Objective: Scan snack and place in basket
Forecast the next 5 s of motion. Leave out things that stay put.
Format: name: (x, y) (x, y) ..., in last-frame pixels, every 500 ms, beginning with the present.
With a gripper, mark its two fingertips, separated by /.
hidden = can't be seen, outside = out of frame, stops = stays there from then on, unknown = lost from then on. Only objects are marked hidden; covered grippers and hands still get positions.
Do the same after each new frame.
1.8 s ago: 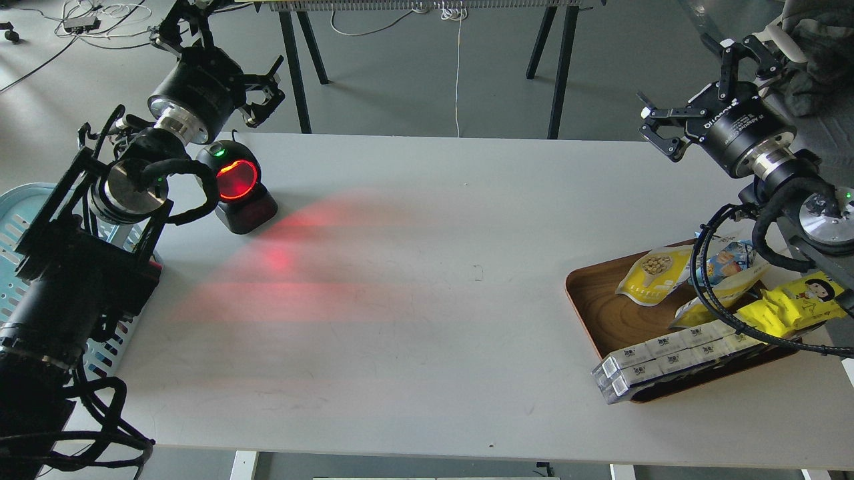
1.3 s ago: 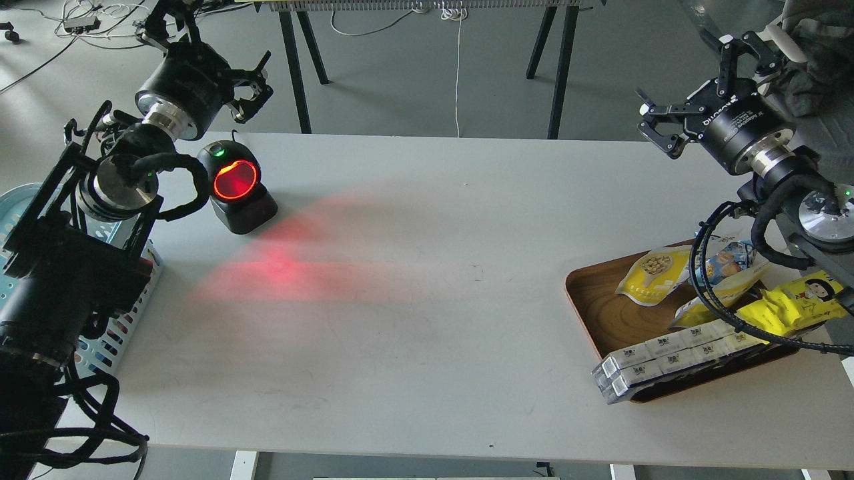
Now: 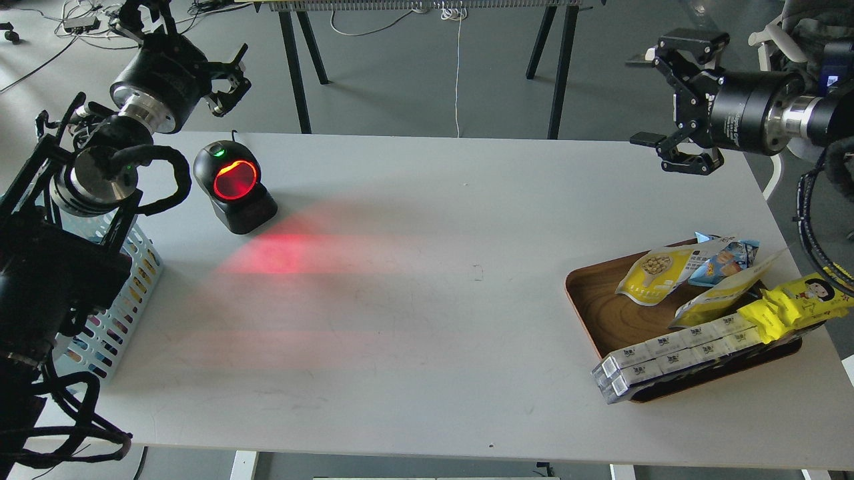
robot's left gripper: (196, 4)/(252, 60) (190, 5)/(247, 60) (182, 14)/(240, 67) (170, 4)/(229, 59) (164, 0)/(225, 55) (164, 0)/(225, 56) (162, 2)/(223, 57) (144, 8)/(204, 63) (124, 4)/(186, 61) stops
robot's right gripper: (629, 78)/(634, 147) (686, 138)/(733, 192) (732, 181)/(756, 244) (704, 195)/(721, 254) (680, 233)/(687, 257) (685, 245)/(686, 248) (687, 195)/(687, 195) (699, 117)/(705, 185) (726, 160)/(735, 221) (729, 198)/(739, 256) (702, 204)/(712, 259)

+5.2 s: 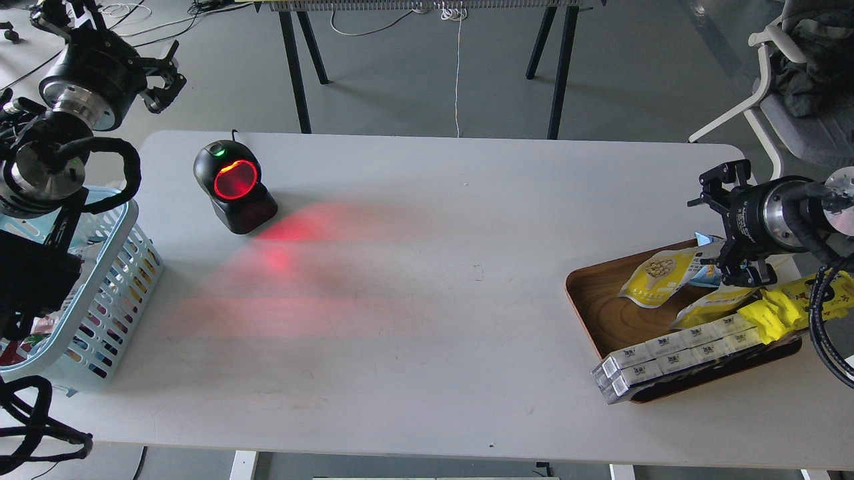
yellow and white snack pouch: (664, 275) (663, 275) (655, 263) (634, 223) (569, 148) (467, 166) (400, 214) (375, 233) (394, 234) stops
robot's left gripper: outside/(184, 56) outside/(183, 56) (118, 1)/(181, 57) (116, 2)/(180, 58) outside/(152, 58) outside/(115, 51) outside/(115, 52) outside/(118, 53) outside/(117, 55) outside/(109, 60) outside/(68, 15)
robot's right gripper: (697, 216)/(707, 266) (691, 251)/(693, 258) (685, 246)/(685, 246) (666, 204)/(666, 205) (606, 120)/(606, 120) (481, 149)/(481, 149) (420, 195)/(420, 195) (402, 208)/(403, 213) (396, 193)/(401, 238) (405, 147)/(409, 206) (537, 15)/(515, 83)

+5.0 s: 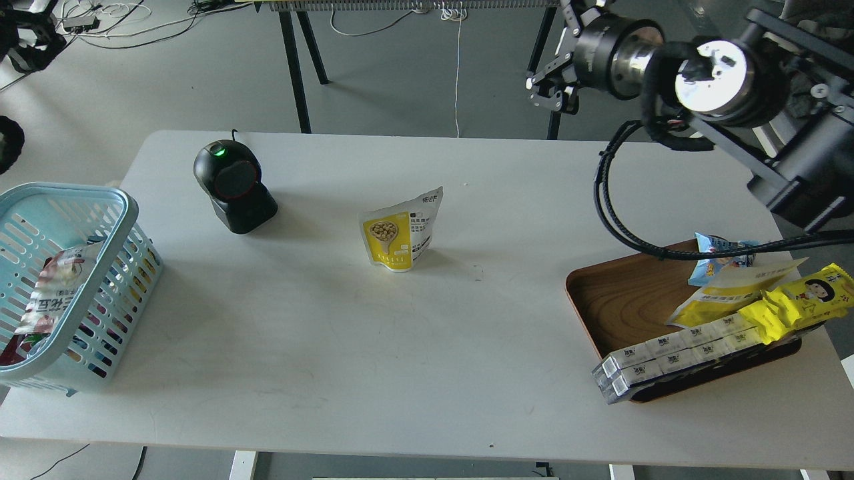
yellow and white snack pouch: (399, 232) (399, 232) (399, 232) (399, 232) (399, 231) (399, 229) (399, 226) (388, 207) (376, 183) (348, 172) (326, 205)
robot's left gripper: outside/(67, 13) outside outside/(48, 27) (285, 92)/(229, 73) (401, 218)/(357, 174) (411, 230)/(376, 200) (383, 212)/(383, 212) (382, 207)/(382, 207) (356, 170)/(356, 170) (318, 161)/(318, 161) (301, 203)/(301, 203)
robot's right gripper: (541, 11)/(518, 79) (695, 15)/(634, 65) (708, 64)/(649, 107) (712, 77)/(654, 118) (701, 83)/(645, 125) (694, 91)/(640, 133) (689, 92)/(636, 134) (689, 92)/(636, 133) (690, 87)/(636, 129) (681, 86)/(629, 129) (681, 88)/(629, 131)

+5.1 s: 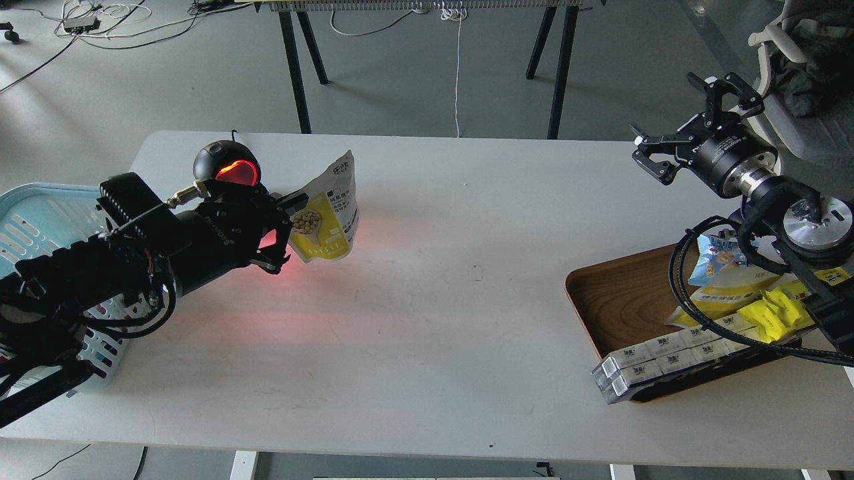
yellow and white snack pouch: (323, 211) (306, 216) (298, 213) (294, 211) (299, 198) (306, 184) (290, 161) (162, 118) (50, 156) (5, 243) (3, 307)
robot's left gripper: (299, 203)/(299, 203) (279, 206)/(279, 206) (270, 200)/(270, 200) (269, 195)/(269, 195) (273, 180)/(273, 180) (311, 171)/(311, 171) (265, 144)/(265, 144) (100, 71)/(100, 71) outside outside outside
robot's right gripper: (681, 88)/(629, 131) (681, 89)/(629, 132) (679, 81)/(628, 126) (675, 82)/(624, 127) (670, 86)/(620, 131) (669, 86)/(619, 131) (668, 87)/(619, 132) (667, 81)/(618, 127) stops

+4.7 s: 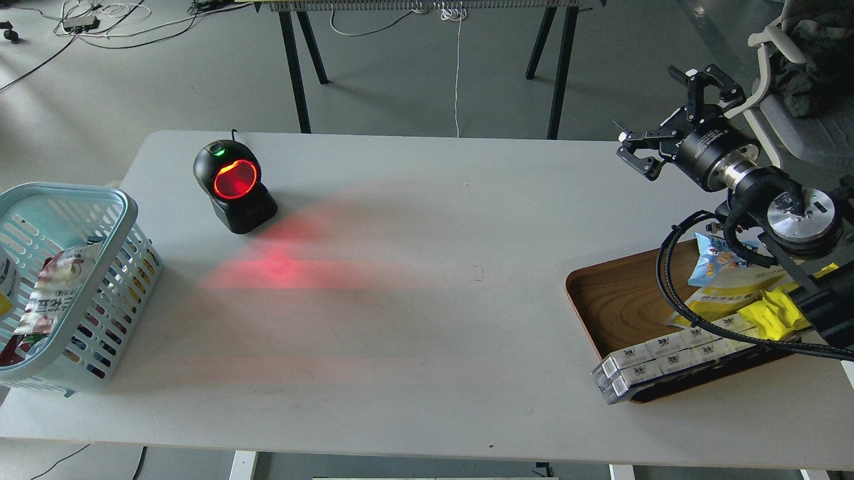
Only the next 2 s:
yellow and white snack pouch: (0, 283) (5, 331) stops
robot's left gripper: outside outside outside outside outside/(180, 35)
robot's right gripper: (662, 82)/(613, 128) (661, 84)/(612, 130) (655, 86)/(607, 132) (641, 61)/(594, 111) (643, 57)/(597, 109)

